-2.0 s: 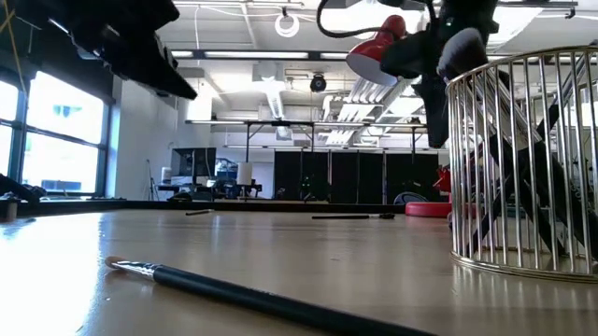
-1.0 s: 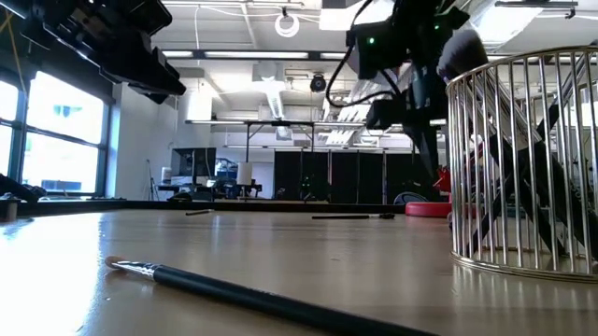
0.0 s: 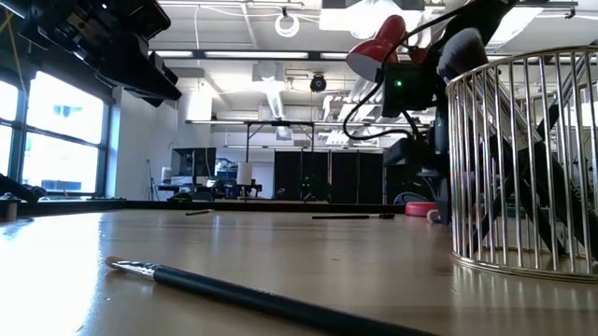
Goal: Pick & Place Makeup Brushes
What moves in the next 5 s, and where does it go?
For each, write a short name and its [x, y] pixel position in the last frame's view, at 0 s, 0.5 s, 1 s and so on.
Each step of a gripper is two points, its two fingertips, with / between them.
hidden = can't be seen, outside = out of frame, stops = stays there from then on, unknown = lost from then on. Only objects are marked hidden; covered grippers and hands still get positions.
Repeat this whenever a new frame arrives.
black makeup brush with rounded fluffy head: [477, 221] [471, 221] [441, 149] [446, 18] [465, 13] [488, 82] [521, 146] stops
robot's left gripper: [178, 95]/[178, 95] [180, 97]/[180, 97] [180, 97]/[180, 97] [181, 97]/[181, 97] [182, 99]/[182, 99] [183, 101]/[183, 101] [183, 101]/[183, 101] [183, 111]/[183, 111] [157, 147]/[157, 147] [62, 130]/[62, 130] outside
robot's right gripper: [448, 231]/[458, 231] [448, 230]/[451, 230] [413, 144]/[416, 146] [427, 7]/[428, 13] outside [459, 32]/[455, 46] [461, 8]/[454, 31] [374, 20]/[375, 21] [297, 71]/[298, 71] [245, 148]/[245, 148] [214, 145]/[214, 145]

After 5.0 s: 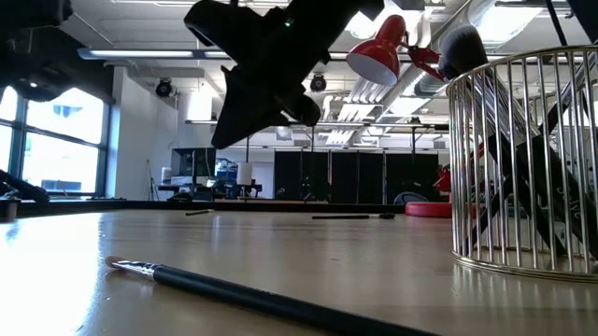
thin black makeup brush with small tip: hidden hidden hidden hidden hidden [162, 215] [160, 217] [157, 220] [167, 213] [176, 207] [186, 203]
robot's left gripper: outside outside outside outside outside [101, 226]/[101, 226] [110, 226]/[110, 226] [100, 227]/[100, 227] [115, 219]/[115, 219] [114, 214]/[113, 213] [144, 211]/[140, 211]
robot's right gripper: [214, 145]/[214, 145] [209, 163]/[209, 163] [204, 158]/[204, 159] [203, 158]/[203, 158] [194, 148]/[194, 148] [194, 146]/[199, 145] [194, 196]/[196, 187] [202, 227]/[203, 217] [204, 229]/[206, 220] [207, 227]/[208, 225] [217, 234]/[217, 232]

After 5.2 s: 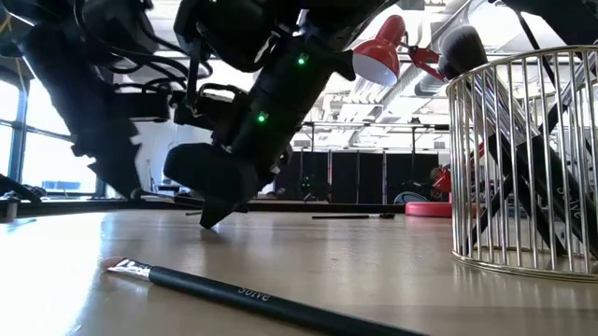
thin black makeup brush with small tip: [191, 202] [196, 201] [244, 177] [237, 129] [227, 100] [219, 77] [215, 67] [213, 67] [209, 81] [205, 101] [258, 42]
robot's left gripper: [142, 202]/[144, 206] [133, 215]/[140, 215] [155, 184]/[160, 178] [194, 128]/[199, 114] [214, 83]/[215, 64] [216, 55]/[217, 35] [216, 42]/[216, 27] [218, 38]/[218, 36] [219, 50]/[219, 48] [217, 72]/[217, 70] [273, 7]/[273, 5]
robot's right gripper: [215, 234]/[216, 233] [219, 234]/[220, 233] [255, 219]/[257, 218] [225, 138]/[226, 139] [209, 101]/[210, 102] [203, 78]/[204, 80] [199, 73]/[200, 74] [196, 74]/[197, 76] [194, 89]/[202, 97] [282, 122]/[294, 128] [346, 143]/[346, 144]

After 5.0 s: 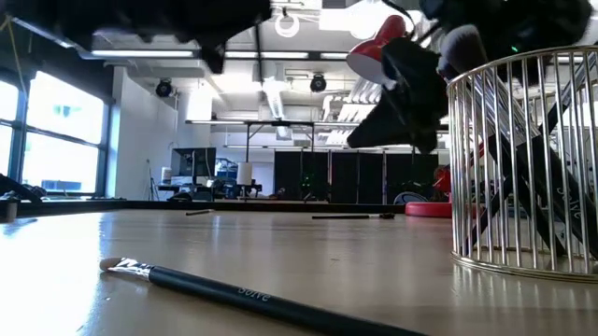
thin black makeup brush with small tip: [258, 42] hidden hidden [527, 137] [525, 164] [525, 168] stops
robot's left gripper: [273, 7]/[273, 5] outside outside outside [512, 17]/outside [506, 12]/outside outside [275, 21]/[275, 19] [200, 140]/[200, 140] [182, 166]/[182, 166] [181, 165]/[181, 165]
robot's right gripper: [346, 143]/[346, 144] [373, 145]/[373, 145] [384, 167]/[384, 167] [395, 181]/[395, 181] [395, 181]/[395, 181] [395, 181]/[395, 181] [395, 181]/[395, 181] [394, 179]/[394, 179] [388, 170]/[389, 170] [375, 149]/[375, 149] [375, 158]/[375, 158]

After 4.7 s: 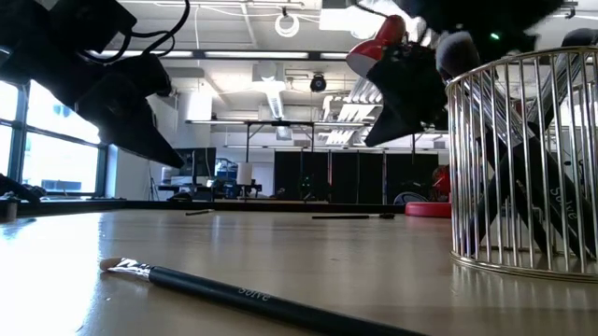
black eyebrow comb brush: [353, 217] [353, 217] [353, 217] [353, 217] [349, 216] [327, 199] [292, 170] [283, 158] [261, 145] [275, 152] [288, 158]
robot's left gripper: [183, 165]/[183, 165] [181, 165]/[181, 165] [180, 166]/[180, 166] [180, 166]/[180, 166] [180, 166]/[180, 166] [181, 164]/[181, 164] [196, 139]/[195, 137] [212, 143]/[210, 142] [216, 155]/[216, 155] [226, 144]/[223, 151] [261, 141]/[258, 152]
robot's right gripper: [365, 145]/[365, 145] [376, 175]/[377, 175] [386, 203]/[384, 199] [386, 214]/[383, 211] [390, 227]/[389, 226] [372, 211]/[372, 211] [331, 170]/[331, 170] [322, 167]/[322, 167] [292, 154]/[292, 154] [309, 152]/[309, 152] [324, 157]/[324, 157]

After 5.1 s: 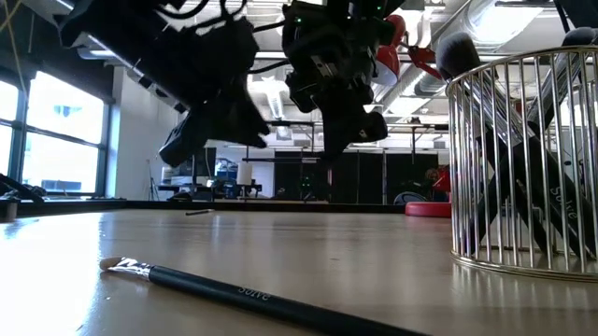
black eyebrow comb brush: [290, 160] [285, 158] [280, 157] [274, 166] [244, 181] [207, 171] [201, 122] [226, 73] [230, 33] hidden [495, 23]
robot's left gripper: [270, 133]/[267, 145] [283, 147]/[278, 158] [283, 159]/[279, 171] [276, 172]/[275, 174] [249, 190]/[249, 191] [193, 192]/[193, 193] [210, 132]/[210, 132] [240, 91]/[240, 90] [254, 19]/[253, 17] outside outside
robot's right gripper: [328, 158]/[328, 158] [322, 153]/[322, 153] [320, 152]/[320, 152] [314, 153]/[314, 154] [334, 161]/[341, 168] [366, 178]/[369, 179] [320, 156]/[326, 159] [268, 74]/[273, 81] [333, 152]/[336, 154] [377, 178]/[378, 179] [379, 183]/[380, 183]

